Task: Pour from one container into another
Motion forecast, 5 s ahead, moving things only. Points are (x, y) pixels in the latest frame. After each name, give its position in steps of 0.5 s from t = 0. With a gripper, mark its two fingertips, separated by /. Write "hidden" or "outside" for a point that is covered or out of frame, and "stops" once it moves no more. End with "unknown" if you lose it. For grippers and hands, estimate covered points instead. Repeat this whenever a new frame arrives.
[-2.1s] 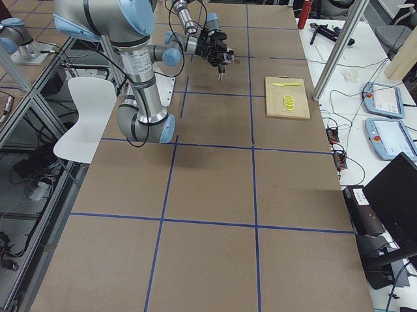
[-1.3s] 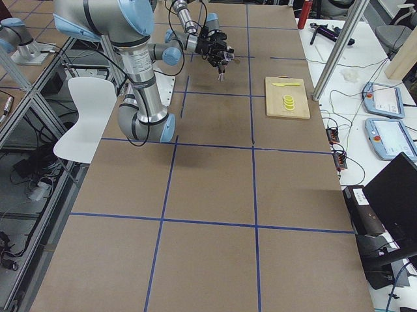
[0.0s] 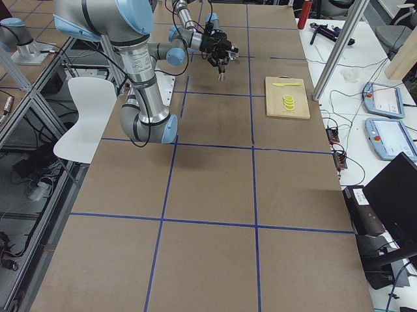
small clear glass cup: (233, 54) (236, 57) (238, 60) stops
steel jigger: (222, 72) (223, 67) (225, 62) (224, 53) (222, 43) (222, 34) (225, 27) (224, 28) (223, 30) (223, 32) (223, 34)
robot's left gripper: (223, 73)/(219, 74) (224, 72)/(221, 73) (227, 64)/(223, 65) (227, 55)/(224, 55) (222, 45)/(219, 46) (223, 36)/(220, 36) (225, 30)/(223, 31) (222, 33)/(220, 34) (223, 30)/(222, 31) (224, 32)/(223, 33) (223, 35)/(222, 36)
robot's right gripper: (235, 57)/(238, 52) (240, 62)/(243, 58) (241, 64)/(244, 60) stops

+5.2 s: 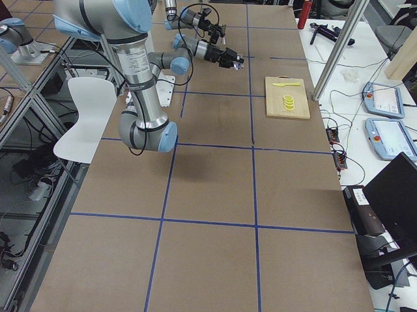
steel jigger: (223, 34) (221, 40) (220, 43) (220, 44) stops
robot's left gripper: (223, 36)/(222, 38) (221, 41)/(220, 42) (221, 43)/(220, 45) (220, 45)/(219, 47) stops

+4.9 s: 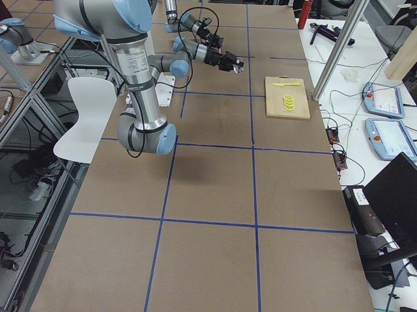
robot's left gripper: (220, 48)/(218, 49) (220, 48)/(218, 49) (219, 48)/(217, 50) (220, 48)/(217, 50) (220, 46)/(215, 50) (221, 43)/(215, 48) (222, 40)/(216, 45) (222, 36)/(216, 41) (226, 29)/(220, 35) (237, 19)/(229, 26) (251, 3)/(242, 12)

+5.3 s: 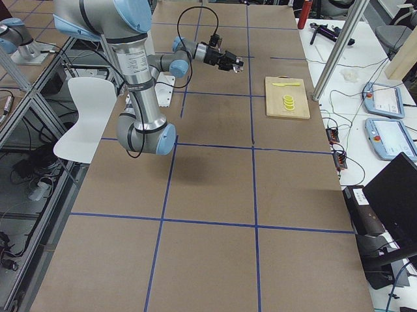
small clear glass cup: (238, 65) (238, 65) (238, 65) (238, 65) (237, 69) (236, 73) (235, 80) (230, 105) (225, 119) (221, 133) (218, 141)
robot's left gripper: outside/(247, 6) outside outside/(247, 2) (235, 1)/(234, 7) (232, 1)/(231, 6) stops
robot's right gripper: (240, 70)/(243, 65) (240, 70)/(243, 66) (239, 70)/(242, 66) (239, 70)/(242, 65) (239, 69)/(242, 65) (239, 70)/(242, 67) (237, 83)/(239, 83) (232, 105)/(234, 109) (229, 121)/(230, 127) (224, 134)/(224, 141) (221, 139)/(221, 146)

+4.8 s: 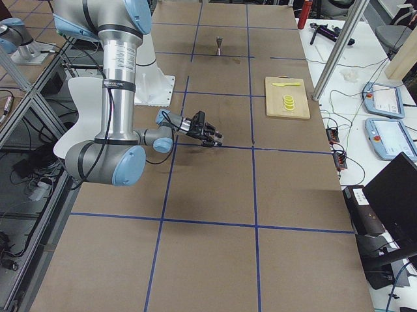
robot's right gripper: (222, 137)/(222, 144) (221, 140)/(221, 147) (221, 143)/(221, 150) (222, 144)/(221, 151) (222, 141)/(221, 151) (222, 140)/(221, 151) (222, 137)/(221, 150) (223, 133)/(222, 146) (230, 124)/(230, 137) (244, 135)/(246, 149) (249, 155)/(255, 170)

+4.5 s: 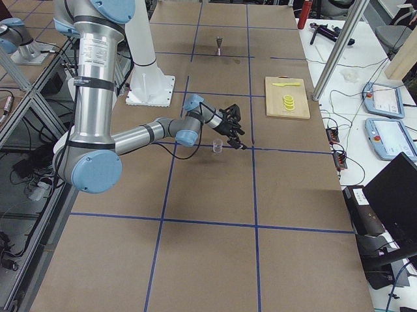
robot's right gripper: (243, 135)/(245, 148) (249, 154)/(255, 169) (238, 173)/(244, 192) (208, 196)/(209, 219) (200, 206)/(198, 229) (201, 205)/(199, 228) (203, 202)/(202, 225) stops

